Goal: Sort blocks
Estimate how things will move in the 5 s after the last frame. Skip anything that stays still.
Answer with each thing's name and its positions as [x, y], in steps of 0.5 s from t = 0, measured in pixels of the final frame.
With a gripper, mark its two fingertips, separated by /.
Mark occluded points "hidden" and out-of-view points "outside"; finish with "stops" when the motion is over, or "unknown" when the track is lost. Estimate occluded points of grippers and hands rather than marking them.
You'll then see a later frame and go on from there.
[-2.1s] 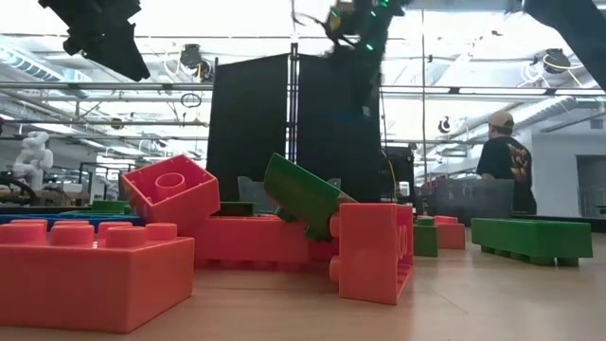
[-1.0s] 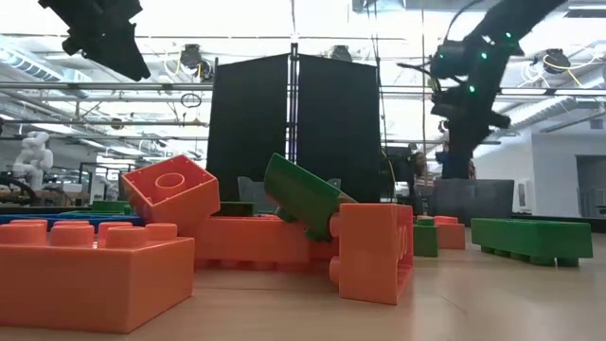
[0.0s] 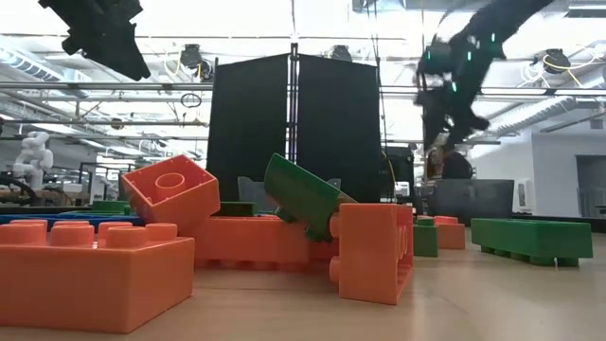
blue block: hidden hidden hidden hidden hidden hidden hidden hidden [279, 112] [385, 136] hidden
robot's left gripper: [139, 79]/[148, 76] [139, 79]/[148, 76] [139, 79]/[148, 76] [138, 79]/[146, 78] [137, 80]/[144, 79] [137, 80]/[144, 79] [137, 80]/[144, 79] [136, 81]/[143, 80] [135, 81]/[143, 80] [135, 81]/[143, 80] [150, 72]/[158, 68]
robot's right gripper: [421, 152]/[438, 156] [343, 49]/[343, 72] [291, 133]/[286, 148] [229, 163]/[229, 176] [230, 196]/[235, 206] [235, 204]/[240, 211] [239, 239]/[245, 240] [246, 251]/[250, 250] [252, 128]/[255, 130] [390, 146]/[392, 144] [441, 158]/[448, 156]

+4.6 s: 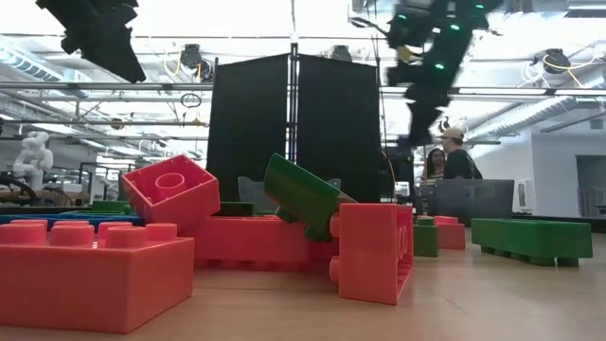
small orange block: hidden hidden hidden hidden hidden hidden hidden hidden [246, 142] [194, 135] [192, 140]
orange block: [447, 233] [447, 233] [447, 233] [447, 233] [447, 233] [447, 233] [451, 233] [470, 233] stops
robot's left gripper: [135, 81]/[143, 80] [156, 69]/[165, 64] [164, 80]/[171, 76] [164, 80]/[171, 76] [163, 80]/[170, 77] [158, 84]/[165, 81] [152, 88]/[157, 86] [152, 88]/[158, 86] [153, 85]/[159, 83] [147, 79]/[153, 77] [147, 78]/[153, 76]
robot's right gripper: [408, 147]/[411, 146] [444, 165]/[452, 163] [432, 184]/[448, 179] [375, 106]/[380, 120] [348, 148]/[336, 155] [330, 180]/[309, 181] [360, 242]/[333, 237] [352, 245]/[340, 241] [234, 138]/[238, 142] [174, 142]/[183, 147] [178, 130]/[186, 136]

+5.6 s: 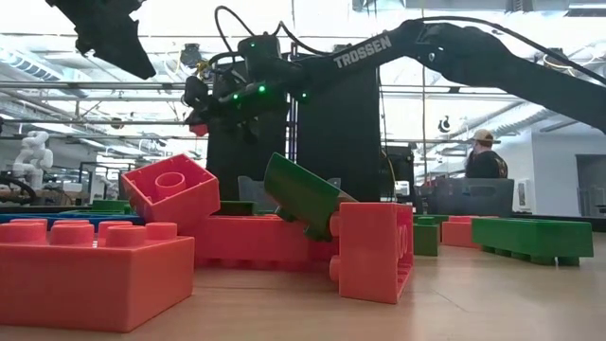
small orange block: [200, 127] [187, 153] hidden hidden hidden hidden hidden hidden hidden hidden hidden
robot's right gripper: [188, 121]/[197, 127] [172, 145]/[185, 154] [170, 119]/[184, 126] [237, 144]/[233, 147] [250, 201]/[239, 202] [262, 208]/[243, 211] [279, 246]/[268, 242] [266, 207]/[263, 205] [281, 138]/[285, 138] [270, 154]/[275, 153] [267, 147]/[275, 152]

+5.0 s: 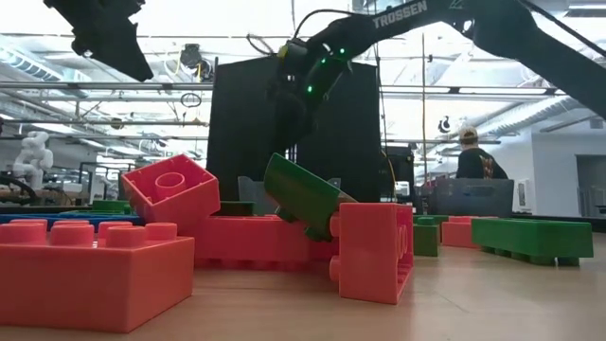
small green block: hidden hidden hidden hidden hidden hidden hidden [263, 138] [288, 153] hidden hidden
robot's left gripper: [144, 80]/[150, 78] [175, 97]/[174, 97] [139, 59]/[141, 49] [129, 72]/[131, 64] [129, 73]/[131, 66] stops
robot's right gripper: [267, 147]/[275, 152] [299, 91]/[295, 108] [246, 52]/[245, 73] [131, 121]/[154, 136] [125, 184]/[160, 187] [135, 224]/[170, 224] [180, 223]/[193, 222] [272, 136]/[280, 136] [269, 172]/[277, 173] [262, 168]/[281, 174] [339, 96]/[331, 121]

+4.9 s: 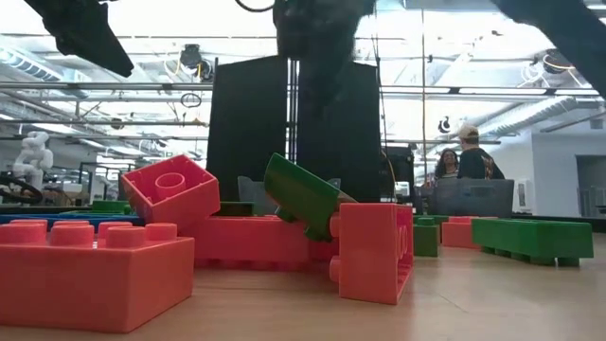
orange block: [470, 233] [470, 233] [473, 233] [555, 237] [560, 237] [580, 238] stops
dark green block: hidden hidden hidden [485, 225] [485, 225] [469, 216] [391, 167] [309, 135] hidden hidden hidden
robot's left gripper: [129, 75]/[131, 69] [127, 76]/[129, 71] [127, 76]/[130, 71] [128, 76]/[130, 70] [128, 76]/[130, 70] [128, 75]/[131, 70] [130, 74]/[133, 70] [130, 74]/[133, 69] [130, 74]/[133, 69] [131, 75]/[132, 70] [123, 129]/[121, 125]
robot's right gripper: [318, 95]/[314, 119] [393, 140]/[383, 153] [422, 219]/[410, 221] [438, 238]/[427, 237] [448, 199]/[439, 199] [500, 253]/[493, 248] [399, 186]/[399, 187] [297, 146]/[302, 148] [279, 160]/[293, 163] [293, 119]/[295, 131] [381, 117]/[358, 136]

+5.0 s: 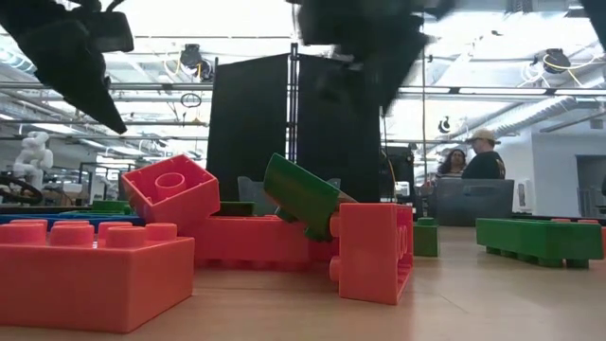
long green block: [539, 242] [539, 242] [536, 243] [530, 244] [530, 244] [530, 244] [524, 246] [499, 250] [499, 250] [512, 248] [531, 245]
robot's right gripper: [381, 117]/[358, 136] [487, 136]/[487, 166] [509, 218]/[529, 236] [473, 168]/[498, 191] [488, 172]/[518, 197] [496, 180]/[530, 201] [490, 212]/[523, 234] [473, 207]/[513, 236] [452, 131]/[488, 194] [444, 178]/[471, 229] [464, 253]/[483, 275]

